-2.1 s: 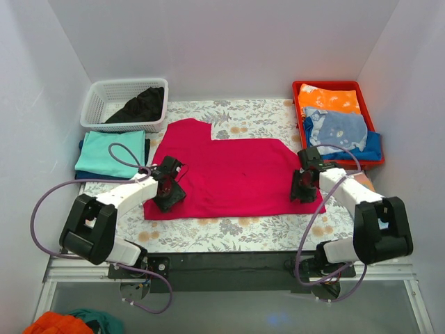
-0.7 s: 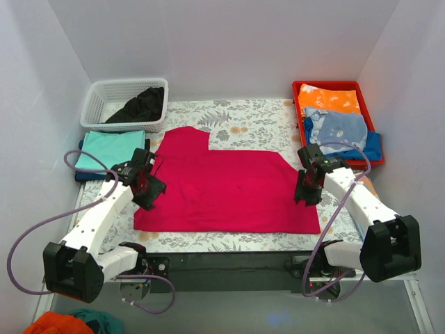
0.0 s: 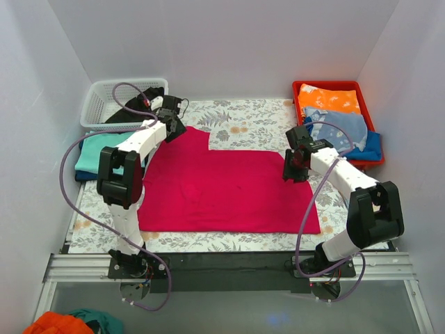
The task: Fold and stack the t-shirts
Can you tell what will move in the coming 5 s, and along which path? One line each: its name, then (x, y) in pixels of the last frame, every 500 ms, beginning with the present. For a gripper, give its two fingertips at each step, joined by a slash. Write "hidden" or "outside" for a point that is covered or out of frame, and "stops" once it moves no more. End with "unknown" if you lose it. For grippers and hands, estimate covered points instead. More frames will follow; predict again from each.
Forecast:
crimson t-shirt: (222, 188) (222, 188) (223, 189) (224, 194) (226, 205) (227, 208) stops
robot's left gripper: (172, 138)/(179, 133) (164, 158)/(173, 154) (166, 189)/(174, 184) (166, 201)/(174, 194) (164, 203)/(172, 196) (168, 150)/(176, 144) (172, 143)/(179, 139) (171, 152)/(178, 148) (174, 159)/(180, 156) (183, 162)/(189, 159) (193, 179)/(200, 177)
robot's right gripper: (285, 180)/(293, 181) (264, 189)/(271, 188) (264, 195)/(272, 194) (266, 199)/(273, 198) (276, 217)/(283, 217) (276, 195)/(284, 195) (277, 195)/(286, 195) (278, 197)/(286, 197) stops

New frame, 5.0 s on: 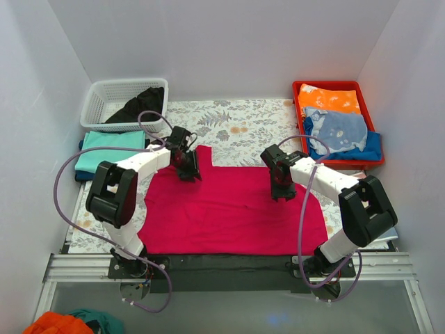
crimson t-shirt: (229, 209) (229, 209) (229, 209) (229, 209) (229, 209) (228, 208) (228, 211) (231, 218) stops
robot's left gripper: (194, 181)/(201, 179) (182, 160)/(190, 158) (176, 159)/(184, 156) (183, 159)/(187, 158) (184, 161)/(186, 161) (170, 148)/(171, 147) (137, 151)/(138, 150) (140, 174)/(142, 173) (141, 182)/(143, 181) (144, 185)/(145, 184) (145, 185)/(146, 184)
robot's right gripper: (278, 200)/(285, 200) (279, 202)/(286, 202) (279, 203)/(286, 202) (279, 203)/(286, 203) (280, 204)/(287, 204) (281, 202)/(290, 202) (294, 177)/(303, 177) (285, 176)/(293, 176) (280, 192)/(287, 192) (278, 192)/(286, 193) (281, 198)/(281, 198)

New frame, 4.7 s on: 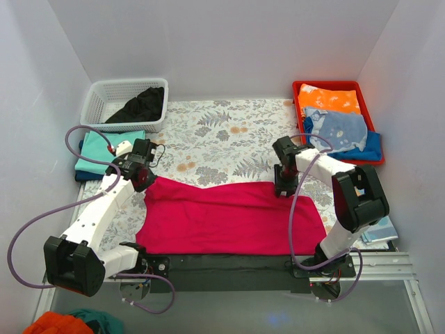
crimson t-shirt: (231, 220) (231, 220) (231, 219) (228, 221) (225, 222) (225, 222) (225, 222) (225, 222) (226, 222) (228, 216) (229, 201)
robot's left gripper: (145, 184)/(146, 183) (145, 185)/(146, 184) (147, 174)/(148, 173) (148, 155)/(149, 154) (143, 194)/(144, 193) (144, 200)/(146, 199) (147, 199)/(148, 198) (148, 199)/(150, 198) (149, 199)/(150, 198) (150, 170)/(152, 169) (152, 129)/(153, 128)
robot's right gripper: (279, 196)/(286, 196) (281, 198)/(281, 198) (290, 177)/(290, 177) (300, 180)/(300, 180) (300, 218)/(303, 218) (300, 194)/(305, 195) (308, 200)/(313, 201) (302, 209)/(307, 210) (306, 213)/(306, 213) (311, 180)/(311, 180) (318, 158)/(318, 158)

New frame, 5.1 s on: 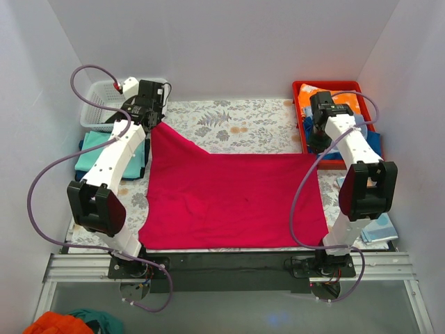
crimson t-shirt: (229, 197) (227, 191) (230, 205) stops
robot's left gripper: (149, 121)/(150, 120) (147, 128)/(148, 127) (141, 170)/(143, 169) (146, 194)/(147, 193) (147, 218)/(153, 211) (164, 193)/(170, 187) (173, 184)/(180, 179) (178, 187)/(185, 183) (186, 190)/(192, 187) (189, 190)/(191, 189) (188, 203)/(189, 202)
robot's right gripper: (317, 153)/(317, 153) (313, 161)/(313, 161) (313, 192)/(313, 192) (314, 205)/(314, 205) (311, 209)/(315, 210) (308, 202)/(312, 203) (313, 200)/(317, 201) (313, 201)/(316, 202) (313, 201)/(316, 202) (314, 204)/(316, 205) (314, 206)/(316, 206)

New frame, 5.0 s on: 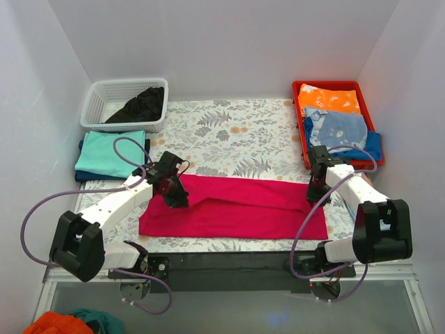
crimson t-shirt: (231, 207) (231, 207) (231, 207) (231, 207) (231, 207) (232, 207) (238, 199) (253, 174) (251, 166) (247, 167) (239, 174)
robot's left gripper: (187, 206)/(189, 205) (184, 221)/(190, 217) (183, 199)/(188, 196) (176, 210)/(182, 207) (171, 226)/(177, 222) (175, 206)/(180, 202) (183, 193)/(188, 189) (210, 135)/(215, 131) (216, 118)/(221, 111) (207, 110)/(215, 103) (192, 125)/(203, 118)
robot's right gripper: (314, 206)/(316, 206) (313, 206)/(315, 207) (311, 206)/(313, 206) (312, 208)/(313, 208) (311, 209)/(313, 209) (310, 201)/(311, 201) (311, 198)/(312, 198) (308, 191)/(310, 191) (283, 199)/(286, 198) (267, 223)/(269, 222) (232, 239)/(234, 237)

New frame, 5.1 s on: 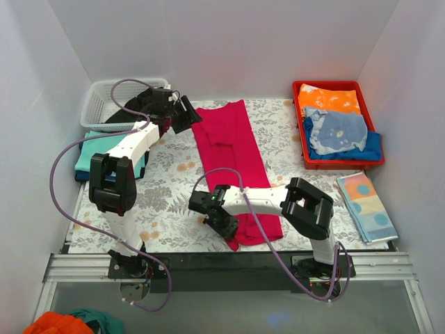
crimson t-shirt: (238, 175) (236, 176) (236, 177) (234, 172) (230, 163) (229, 165) stops
robot's left gripper: (191, 126)/(202, 119) (195, 135)/(206, 130) (211, 173)/(223, 167) (210, 167)/(222, 161) (206, 149)/(217, 142) (197, 159)/(209, 153) (202, 186)/(215, 180) (200, 217)/(214, 210) (207, 227)/(220, 219) (208, 231)/(211, 230) (201, 233)/(202, 232)
robot's right gripper: (229, 239)/(231, 238) (226, 214)/(229, 212) (269, 200)/(272, 199) (266, 207)/(269, 206) (258, 197)/(261, 196) (260, 193)/(263, 193) (263, 213)/(267, 213) (260, 218)/(265, 217) (260, 221)/(266, 220) (261, 222)/(261, 222) (267, 232)/(267, 232)

